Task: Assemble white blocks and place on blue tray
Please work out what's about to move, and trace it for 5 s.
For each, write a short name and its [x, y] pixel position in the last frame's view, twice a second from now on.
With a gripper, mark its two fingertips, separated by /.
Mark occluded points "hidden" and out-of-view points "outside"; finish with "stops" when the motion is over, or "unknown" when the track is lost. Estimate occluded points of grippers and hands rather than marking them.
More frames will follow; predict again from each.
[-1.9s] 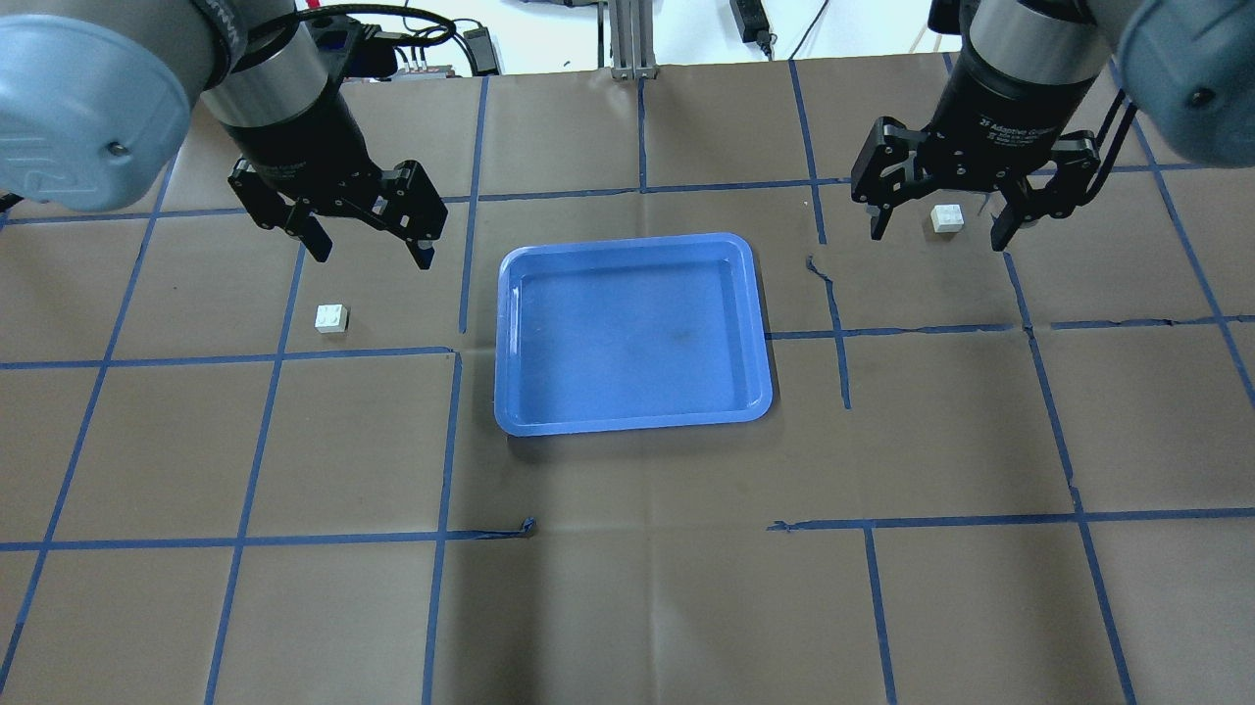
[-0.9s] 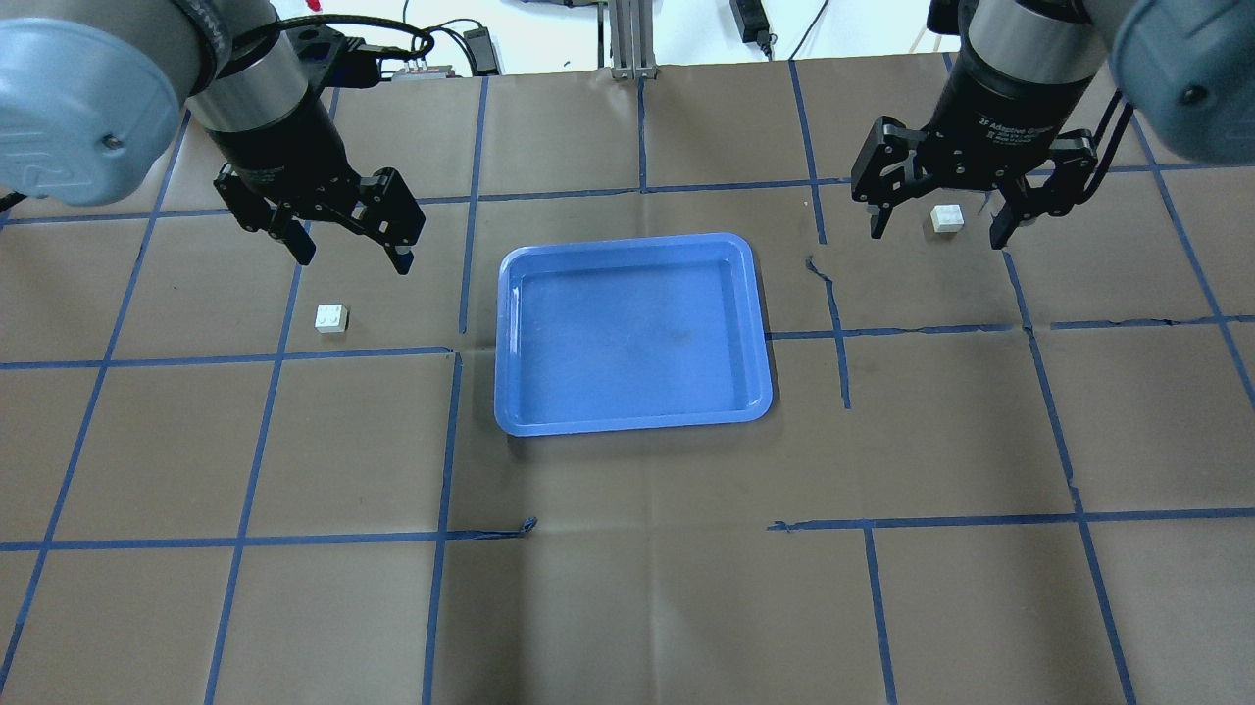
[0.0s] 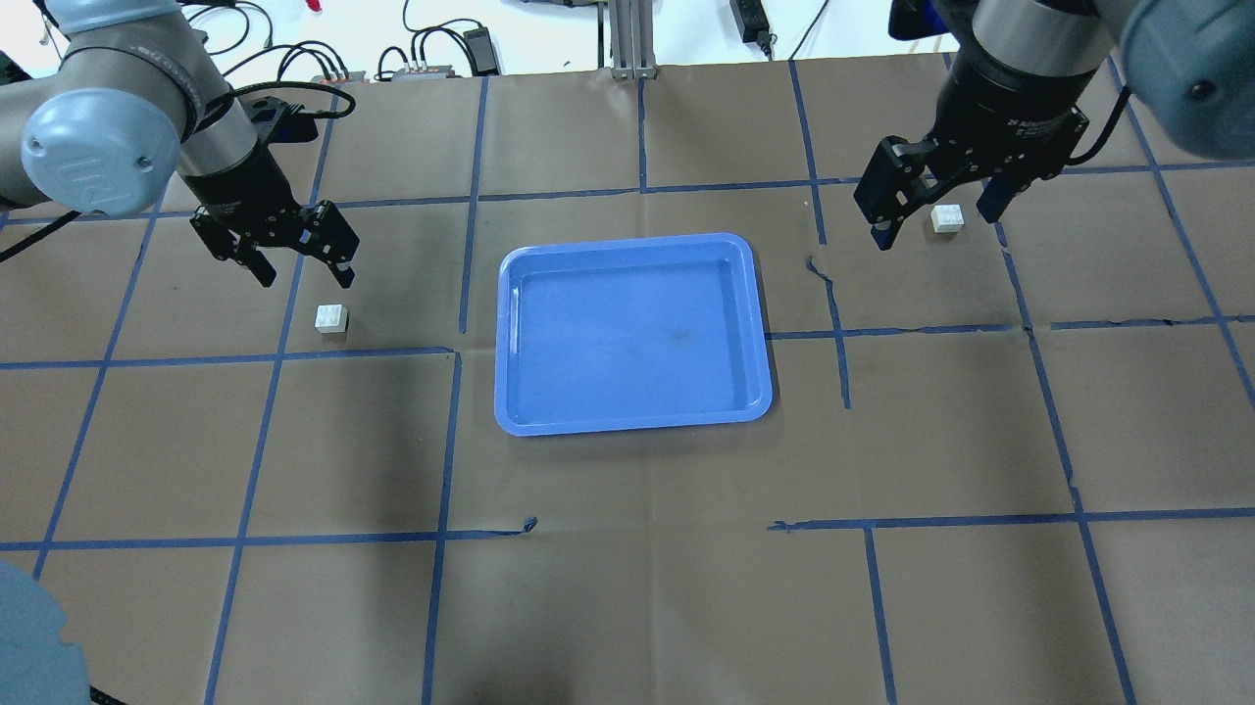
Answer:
white block: [331, 317] [331, 317] [331, 317] [331, 317] [331, 317] [331, 317] [331, 317] [318, 303] [302, 288] hidden hidden
robot's left gripper: [276, 281]/[348, 281] [278, 286]/[342, 288] [290, 292]/[350, 296] [296, 291]/[355, 296] [302, 297]/[358, 301] [315, 302]/[350, 304] [321, 302]/[343, 304] [313, 294]/[335, 298] [305, 269]/[318, 284] [321, 247]/[320, 269] [395, 233]/[389, 255]
robot's right gripper: [880, 238]/[981, 220] [904, 252]/[972, 196] [931, 229]/[949, 152] [1002, 183]/[995, 108] [1042, 131]/[1027, 64] [1060, 154]/[1035, 94] [1039, 202]/[1009, 146] [996, 226]/[974, 174] [965, 233]/[950, 182] [959, 245]/[943, 195] [956, 242]/[942, 199]

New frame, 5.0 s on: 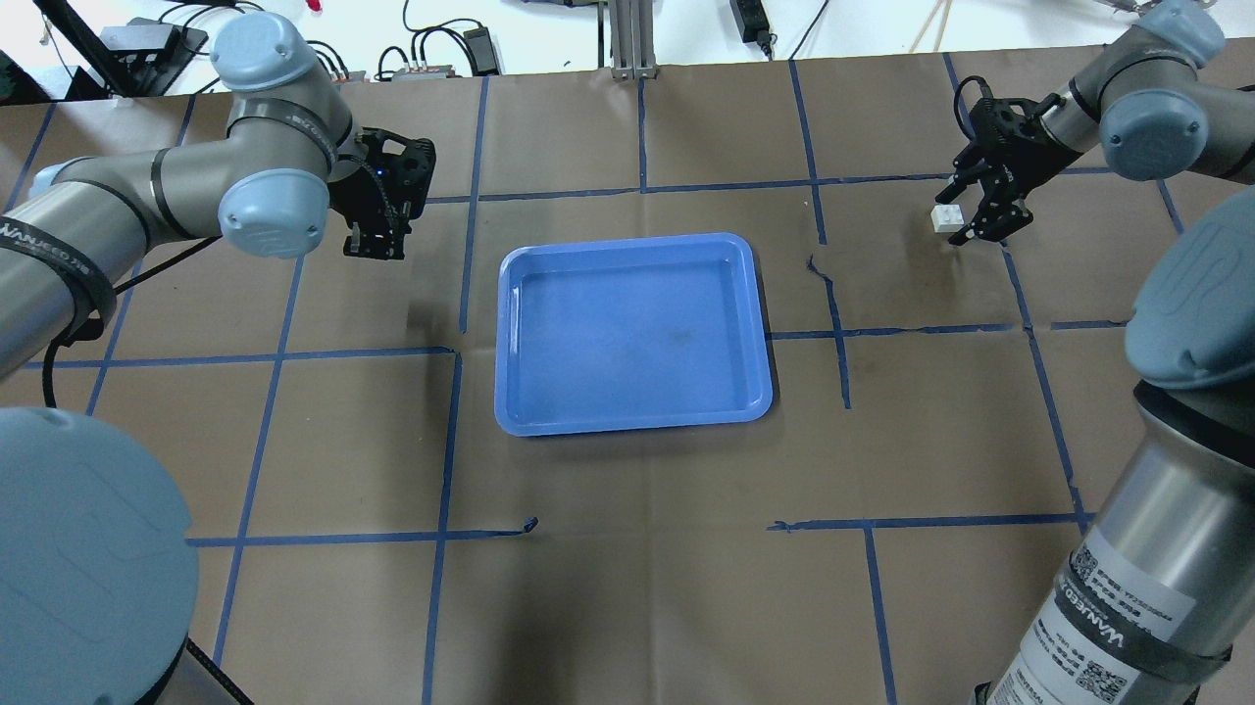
white block: hidden hidden hidden [578, 329] [584, 339] [592, 342] [599, 341] [612, 339] hidden hidden hidden
white block: [947, 217] [947, 217] [953, 204] [963, 183] [966, 176] [937, 210] [902, 250] [843, 282] [837, 282] [818, 281] [792, 281]
robot's left gripper: [402, 232]/[396, 254] [503, 219]/[496, 242] [554, 237]/[548, 260] [590, 294]/[586, 317] [598, 329]/[595, 352] [611, 329]/[608, 352] [618, 326]/[616, 349] [627, 324]/[624, 347] [627, 306]/[623, 359] [609, 278]/[607, 341] [532, 275]/[537, 344]
robot's right gripper: [955, 242]/[942, 200] [950, 230]/[943, 206] [952, 220]/[947, 200] [966, 195]/[960, 174] [972, 187]/[965, 165] [934, 236]/[925, 212] [881, 279]/[874, 254] [846, 297]/[841, 272] [837, 297]/[833, 272] [837, 297]/[833, 272] [822, 295]/[820, 270]

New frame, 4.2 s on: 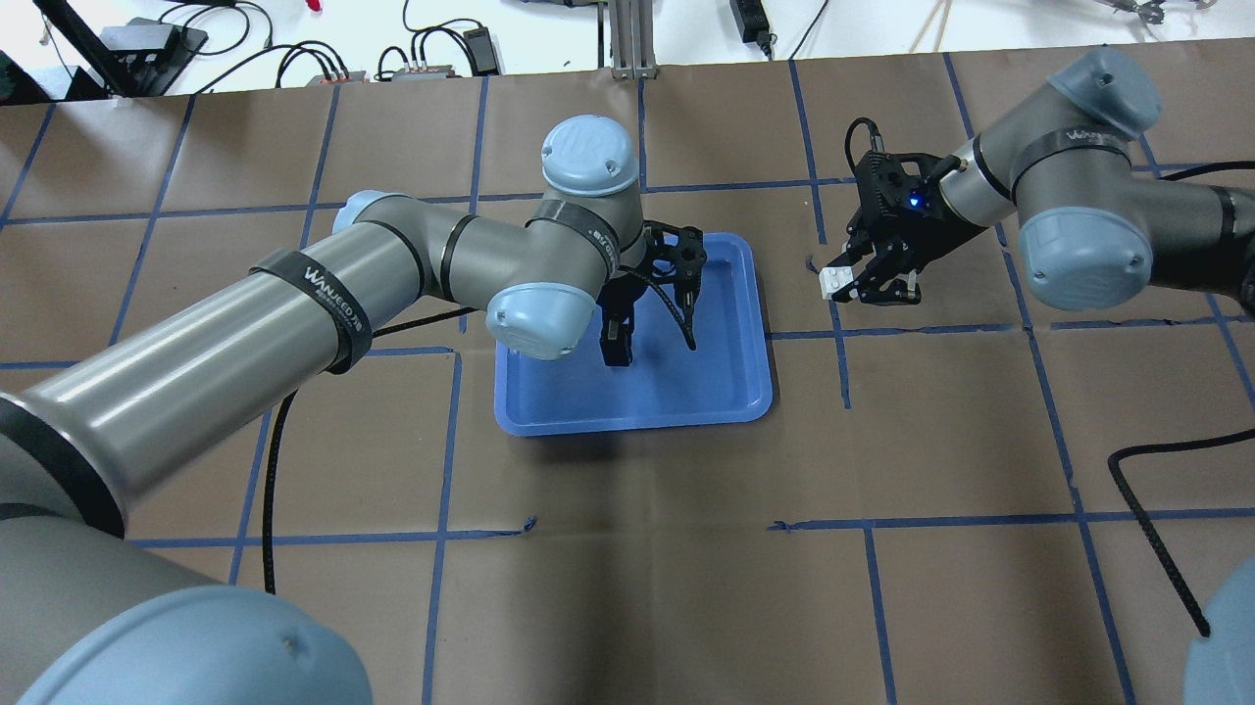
white block: [835, 282] [809, 281] [784, 280] [759, 286] [701, 310] [663, 325] [652, 328] [645, 333] [637, 343] stops
robot's left gripper: [626, 296]/[621, 355] [589, 274]/[589, 338] [485, 277]/[498, 347] [379, 286]/[439, 340] [311, 293]/[412, 303] [306, 302]/[409, 304] [300, 283]/[402, 295] [293, 269]/[399, 275] [290, 278]/[398, 277] stops
robot's right gripper: [837, 297]/[833, 272] [837, 296]/[833, 271] [804, 294]/[802, 269] [741, 304]/[740, 278] [687, 323]/[687, 298] [663, 341]/[663, 317] [653, 343]/[653, 319] [645, 347]/[646, 324] [641, 355]/[642, 331] stops

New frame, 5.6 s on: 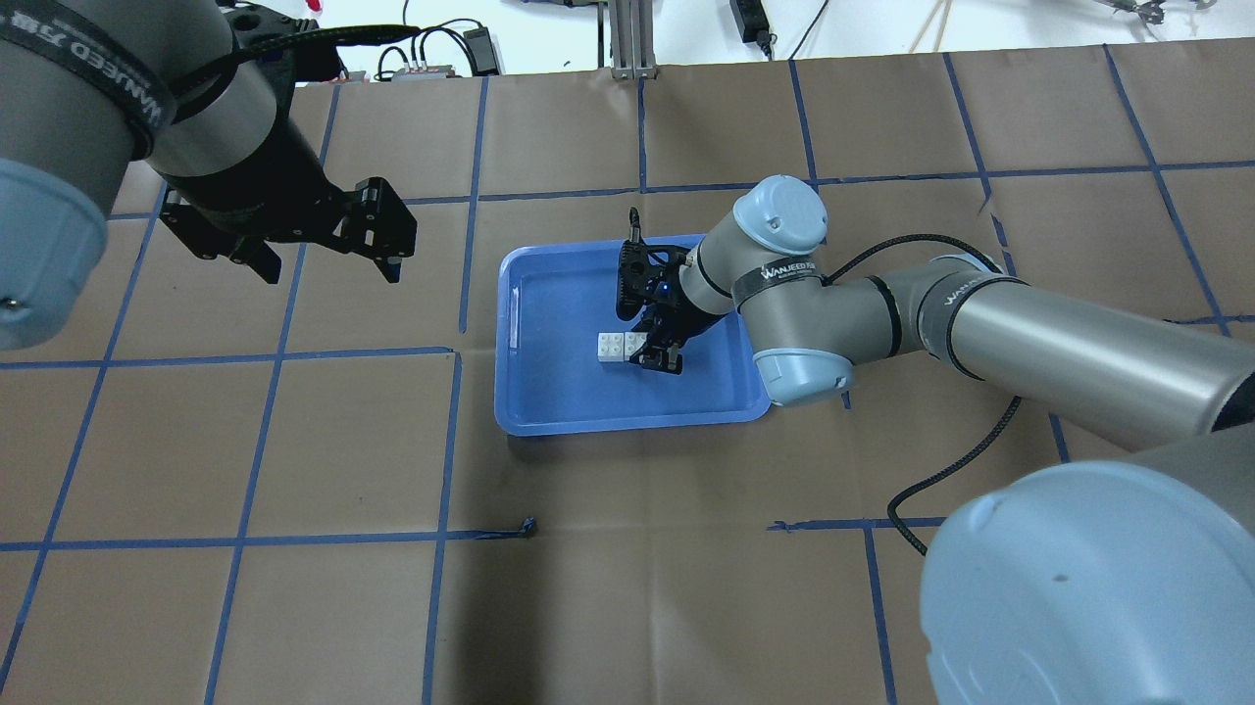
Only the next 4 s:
robot's right gripper: [637, 360]/[638, 337] [637, 361]/[638, 337] [636, 360]/[637, 335] [636, 365]/[638, 329] [639, 371]/[643, 316] [664, 354]/[672, 293] [704, 295]/[735, 241] [759, 233]/[828, 199] [826, 214]/[923, 208]

